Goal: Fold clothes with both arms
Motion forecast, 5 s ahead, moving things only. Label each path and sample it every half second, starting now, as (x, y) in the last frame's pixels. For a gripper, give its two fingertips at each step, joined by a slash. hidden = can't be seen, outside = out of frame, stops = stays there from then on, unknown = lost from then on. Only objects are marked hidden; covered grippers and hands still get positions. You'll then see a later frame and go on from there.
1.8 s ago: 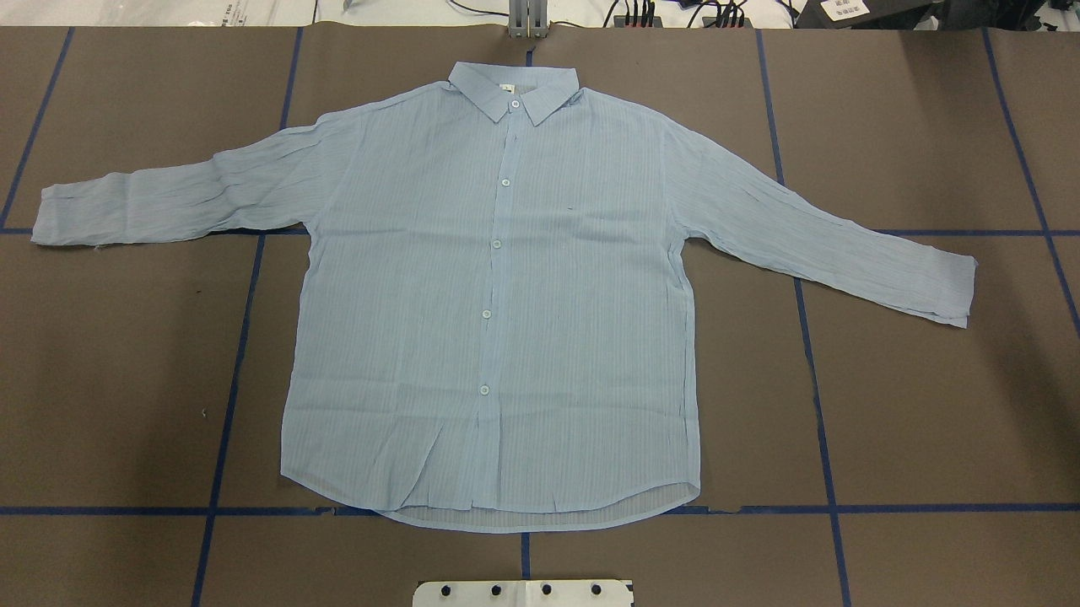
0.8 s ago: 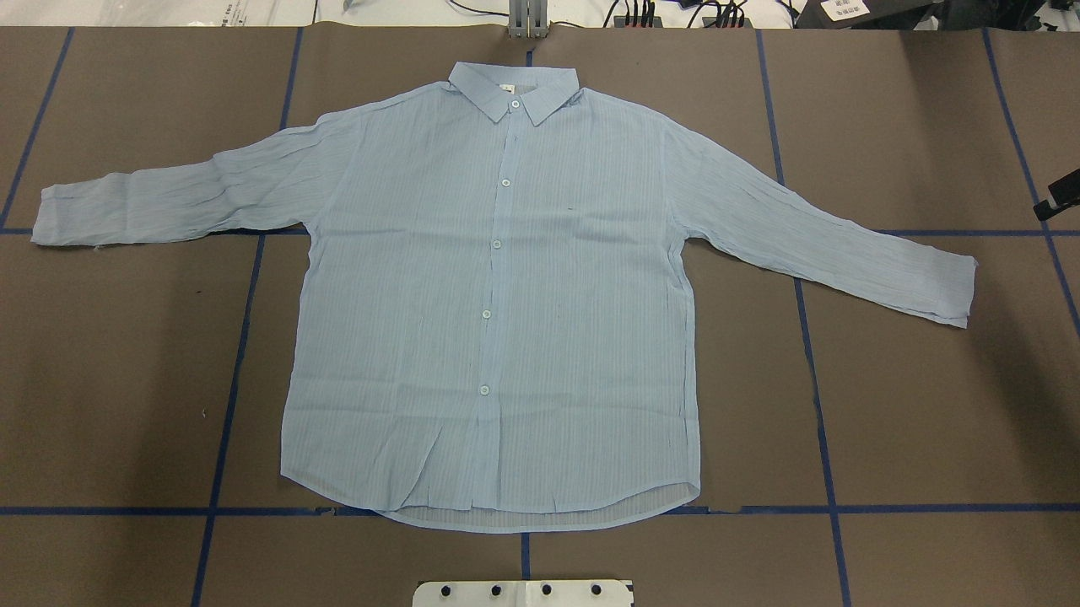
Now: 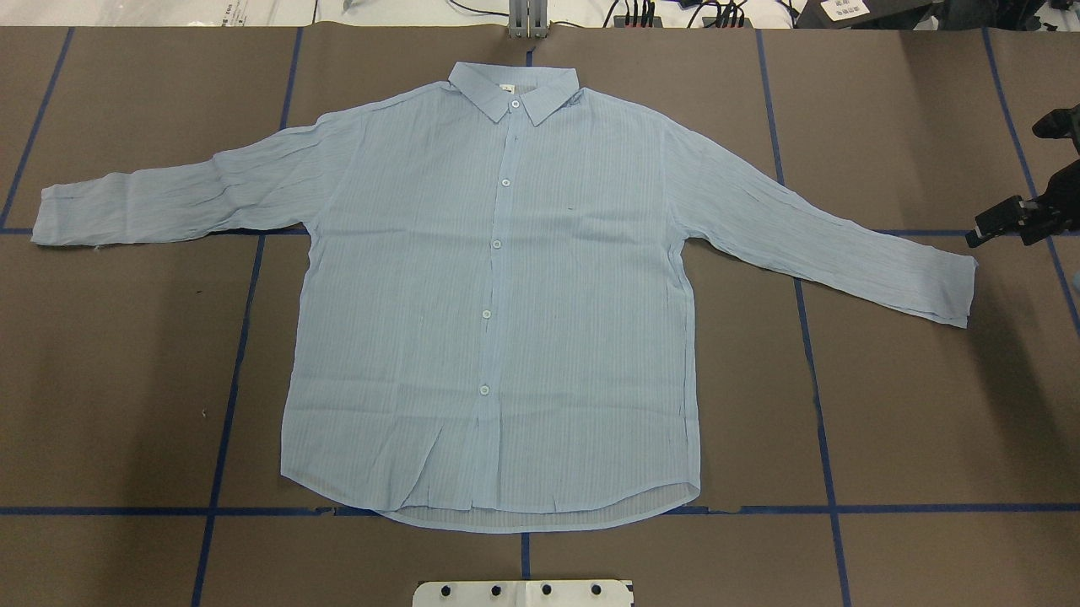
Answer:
light blue button-up shirt: (503, 290) (503, 290) (503, 290) (503, 290) (503, 290) (503, 290) (497, 290) (492, 290) (484, 291) (476, 292) (472, 293)
robot's right gripper: (971, 242)/(1022, 240) (956, 251)/(1007, 249) (947, 259)/(998, 255) (949, 262)/(995, 259) (951, 264)/(989, 263) (963, 266)/(969, 266) (952, 250)/(953, 250) (847, 241)/(848, 241) (673, 216)/(674, 216) (549, 152)/(549, 153) (455, 162)/(456, 163)

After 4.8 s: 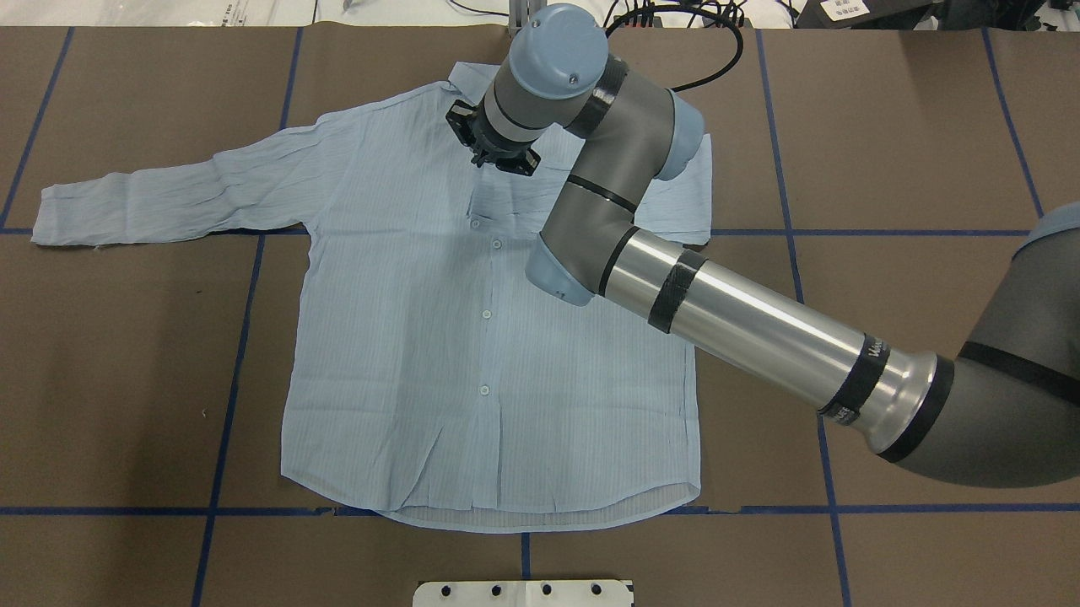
robot's left gripper: outside outside outside outside outside outside outside/(42, 231) (7, 231)/(57, 237) (25, 236)/(68, 240) (22, 243)/(61, 246) (28, 245)/(58, 247)
robot's right gripper: (479, 159)/(480, 160) (425, 168)/(426, 169) (412, 161)/(413, 162) (379, 140)/(397, 157) (387, 132)/(438, 178) (485, 157)/(538, 197) (511, 170)/(565, 208) (513, 176)/(567, 212) stops

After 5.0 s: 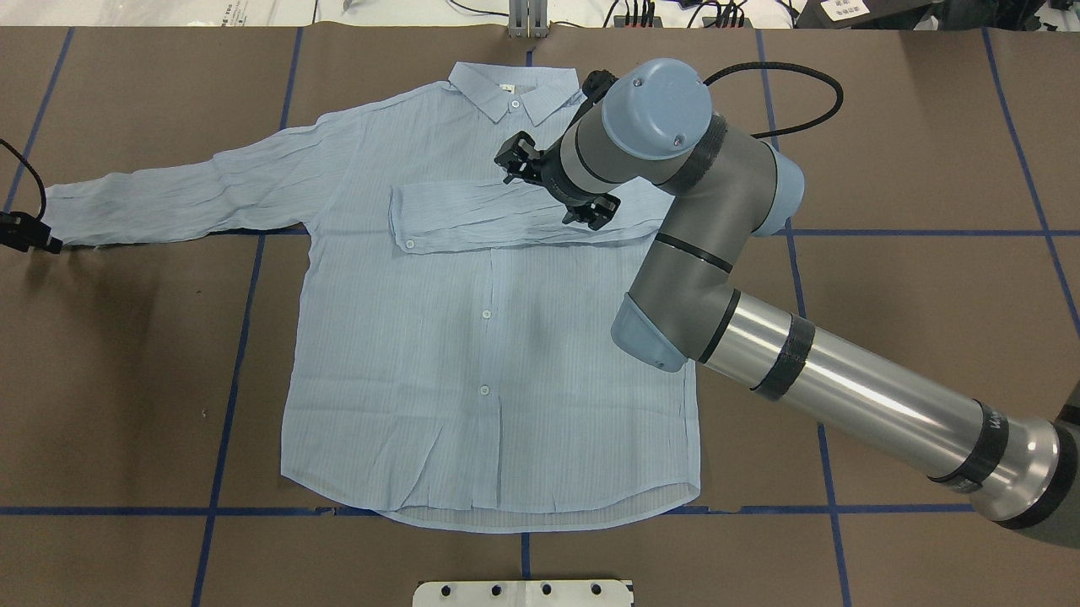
light blue button-up shirt: (469, 293) (469, 293) (469, 293) (469, 293) (469, 293) (469, 293) (469, 293) (472, 294) (475, 296) (480, 298) (492, 303)
robot's left gripper: (28, 245)/(58, 247) (28, 237)/(60, 240) (21, 231)/(56, 234) (20, 232)/(55, 235) (20, 233)/(55, 236) (22, 234)/(57, 237) (26, 237)/(55, 239) (42, 239)/(43, 239) (79, 219)/(80, 219) (181, 159)/(182, 159) (384, 180)/(385, 180)
robot's right gripper: (511, 179)/(565, 216) (509, 183)/(563, 219) (508, 183)/(562, 219) (508, 185)/(562, 221) (510, 187)/(563, 223) (509, 187)/(562, 223) (508, 186)/(562, 222) (509, 187)/(563, 224) (509, 186)/(564, 223) (550, 171)/(606, 205) (667, 148)/(724, 174)

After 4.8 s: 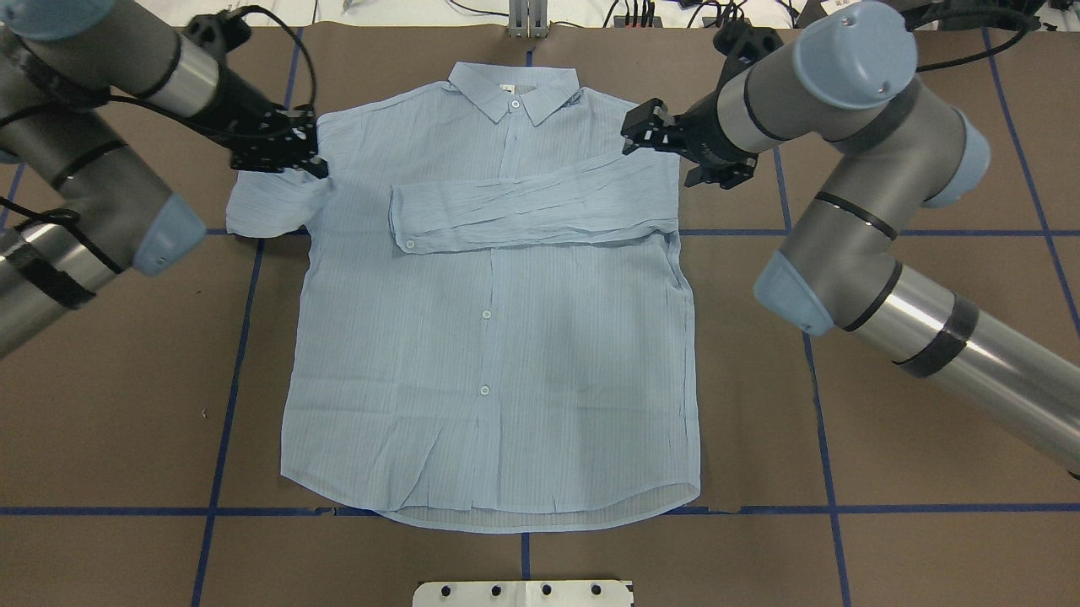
robot's left gripper: (323, 173)/(324, 173) (489, 173)/(490, 173) (568, 194)/(568, 193) (581, 217)/(598, 203) (559, 238)/(601, 203) (434, 269)/(487, 246) (363, 274)/(413, 258) (350, 290)/(394, 272) stops
robot's right gripper: (627, 150)/(684, 179) (716, 159)/(774, 179) (733, 163)/(791, 183) (744, 167)/(802, 185) (691, 196)/(748, 217) (626, 309)/(685, 338) (644, 404)/(702, 440) (668, 442)/(723, 478) (662, 459)/(717, 501) (663, 464)/(715, 505) (680, 473)/(696, 486)

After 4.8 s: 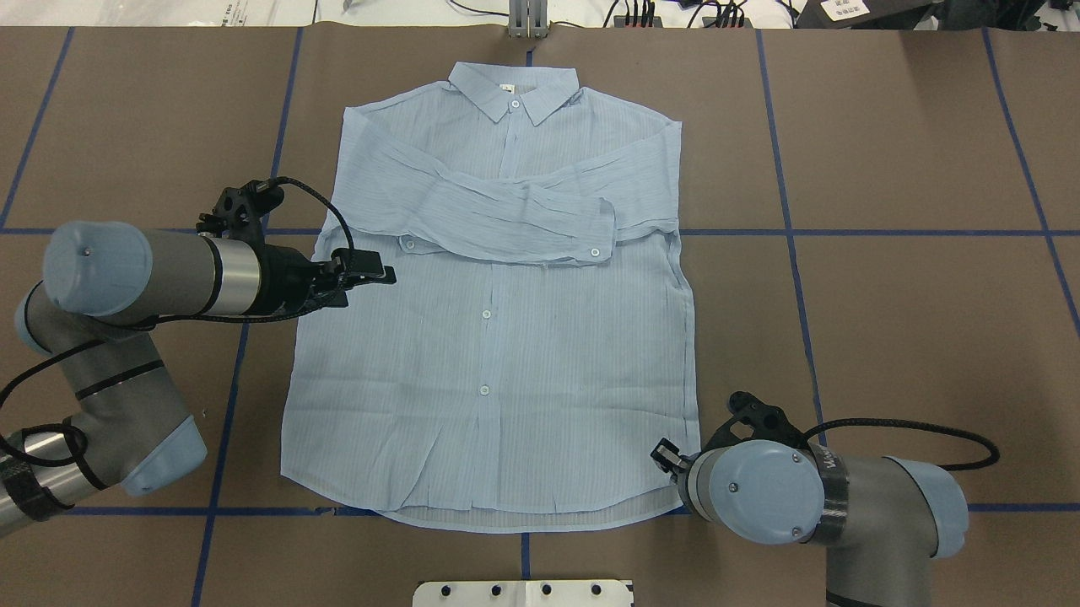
robot's left gripper: (348, 298)/(392, 278) (348, 299)/(392, 278) (323, 313)/(362, 295) (287, 389)/(331, 373) (277, 448)/(311, 434) (279, 463)/(315, 444) (287, 469)/(322, 451) (281, 482)/(315, 466) (277, 482)/(307, 468) (288, 472)/(296, 468) (291, 471)/(292, 470)
robot's right gripper: (676, 472)/(700, 492) (688, 475)/(688, 475) (685, 475)/(685, 475) stops

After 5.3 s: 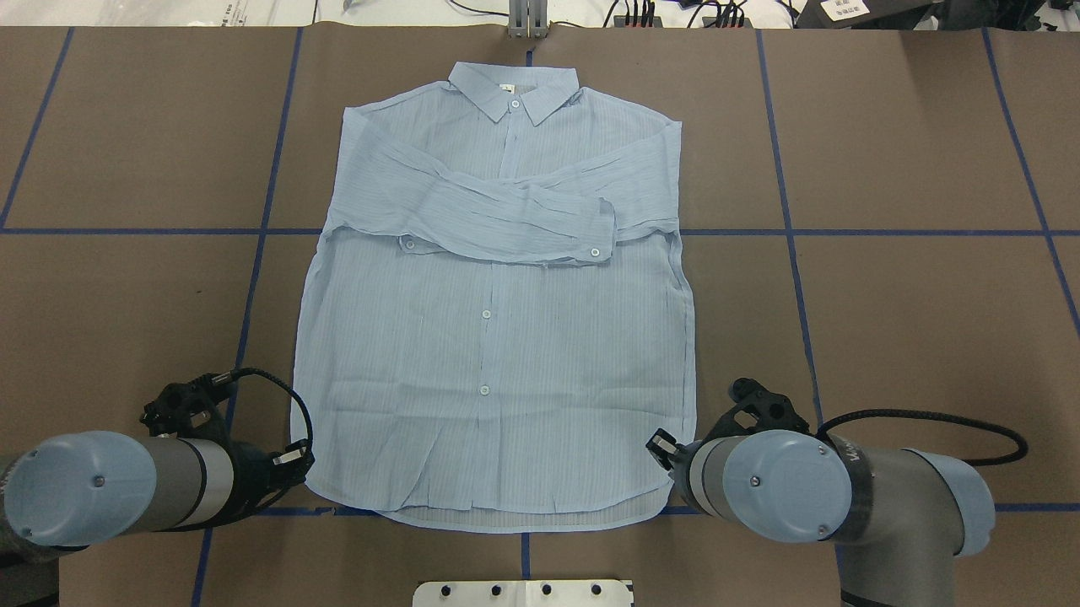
light blue button-up shirt: (503, 309) (508, 323) (513, 340) (512, 319) (510, 261) (513, 236) (511, 231) (511, 220) (510, 210) stops
robot's left gripper: (298, 474)/(299, 474) (318, 503)/(319, 502) (307, 521)/(308, 521) (319, 444)/(320, 444) (303, 309)/(304, 309) (313, 231)/(314, 231) (323, 159)/(324, 159) (311, 118)/(312, 118) (328, 114)/(328, 114) (328, 123)/(328, 123) (320, 128)/(320, 128)
robot's right gripper: (677, 472)/(677, 472) (703, 481)/(703, 482) (728, 489)/(729, 490) (715, 412)/(715, 412) (719, 295)/(719, 296) (718, 210)/(718, 210) (688, 148)/(688, 148) (691, 112)/(691, 112) (692, 116)/(692, 116) (682, 120)/(682, 120) (676, 125)/(677, 126)

